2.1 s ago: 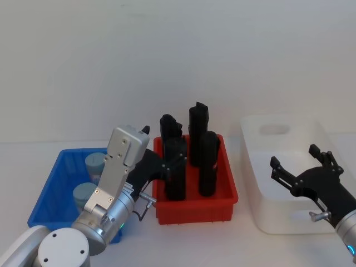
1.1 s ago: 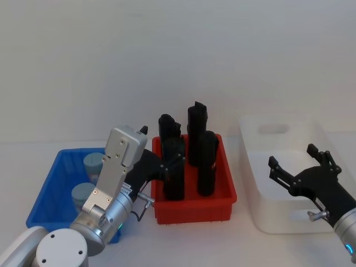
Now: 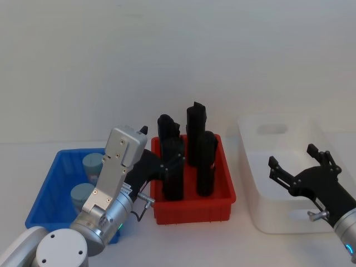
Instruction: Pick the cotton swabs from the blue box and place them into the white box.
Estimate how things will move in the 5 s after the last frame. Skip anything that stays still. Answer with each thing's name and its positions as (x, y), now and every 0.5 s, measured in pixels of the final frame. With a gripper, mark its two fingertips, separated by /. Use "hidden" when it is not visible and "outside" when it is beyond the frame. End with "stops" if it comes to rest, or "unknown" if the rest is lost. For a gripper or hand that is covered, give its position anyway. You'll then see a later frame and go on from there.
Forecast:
black garbage bag roll: (207, 164) (207, 164) (207, 164) (207, 164) (207, 164) (207, 164) (207, 164) (207, 164) (206, 155) (205, 147) (225, 146)
robot's right gripper: (272, 161)/(309, 149) (272, 161)/(309, 149) (265, 159)/(301, 146) (237, 158)/(267, 143) (212, 153)/(239, 138) (201, 153)/(227, 137) (194, 155)/(221, 139) (192, 156)/(216, 143) (197, 154)/(210, 146) (198, 145)/(209, 139) (205, 108)/(217, 104)

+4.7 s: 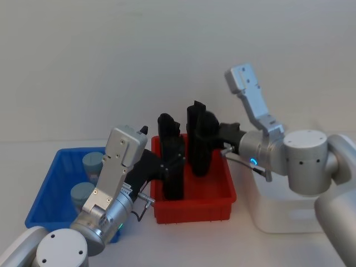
black garbage bag roll: (204, 144) (239, 147) (273, 151) (300, 156) (300, 165) (300, 169) stops
robot's left gripper: (146, 131)/(181, 149) (146, 131)/(181, 149) (146, 131)/(181, 149) (146, 131)/(181, 149) (139, 129)/(174, 147) (116, 134)/(152, 150) (97, 162)/(132, 175) (56, 189)/(92, 200) (45, 195)/(80, 205) (56, 187)/(89, 198) (67, 183)/(99, 195)
robot's right gripper: (198, 132)/(209, 127) (218, 92)/(231, 88) (264, 85)/(278, 82) (304, 114)/(329, 110) (315, 125)/(352, 121) (310, 101)/(349, 96) (304, 70)/(345, 64) (303, 60)/(345, 53) (303, 56)/(345, 50) stops

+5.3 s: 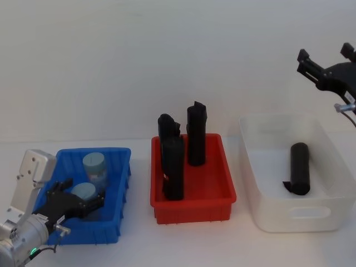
cotton swab jar with teal lid: (86, 201) (86, 201) (86, 201) (82, 204) (82, 199) (82, 193) (87, 169) (94, 133) (132, 91) (180, 60) (201, 60)
robot's left gripper: (72, 183)/(102, 195) (72, 186)/(102, 198) (70, 191)/(100, 201) (67, 194)/(96, 204) (71, 196)/(91, 202) (72, 192)/(92, 199) (76, 162)/(98, 171) (88, 119)/(111, 131) (125, 76)/(150, 93) (174, 44)/(199, 64) (202, 42)/(227, 64)
robot's right gripper: (302, 55)/(345, 48) (302, 55)/(345, 48) (302, 55)/(345, 48) (302, 55)/(345, 48) (302, 55)/(345, 48) (302, 55)/(345, 48) (302, 55)/(345, 48) (287, 70)/(327, 60) (255, 93)/(290, 78) (220, 123)/(248, 99) (188, 154)/(209, 122)

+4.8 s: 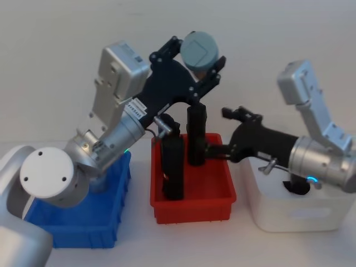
cotton swab jar with teal lid: (199, 57) (205, 65) (176, 78) (162, 88) (153, 96) (153, 100) (157, 101) (165, 101) (171, 100) (173, 99) (176, 99)
robot's left gripper: (195, 40)/(220, 62) (200, 49)/(224, 70) (168, 63)/(192, 81) (146, 76)/(170, 91) (144, 83)/(167, 98) (143, 87)/(167, 101) (150, 90)/(173, 104) (162, 87)/(184, 102) (166, 86)/(188, 102) (168, 86)/(191, 102) (169, 86)/(191, 102)
robot's right gripper: (201, 141)/(225, 113) (170, 173)/(186, 137) (161, 180)/(174, 143) (159, 171)/(175, 135) (162, 157)/(181, 122) (169, 143)/(189, 109) (170, 133)/(191, 100) (168, 131)/(189, 99) (168, 127)/(189, 95) (163, 128)/(184, 95) (164, 123)/(178, 100)

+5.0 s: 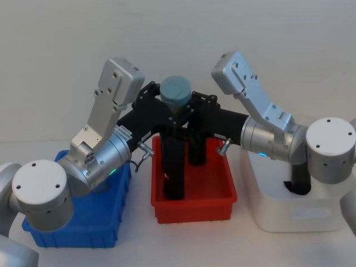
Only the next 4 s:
cotton swab jar with teal lid: (176, 99) (176, 100) (179, 101) (202, 106) (241, 115) (268, 120) (268, 131) (277, 185) (280, 187)
robot's right gripper: (164, 123)/(178, 100) (163, 122)/(177, 101) (166, 123)/(179, 102) (194, 126)/(209, 108) (232, 132)/(249, 117) (260, 139)/(278, 127) (251, 131)/(270, 120) (242, 129)/(269, 113) (240, 128)/(268, 111)

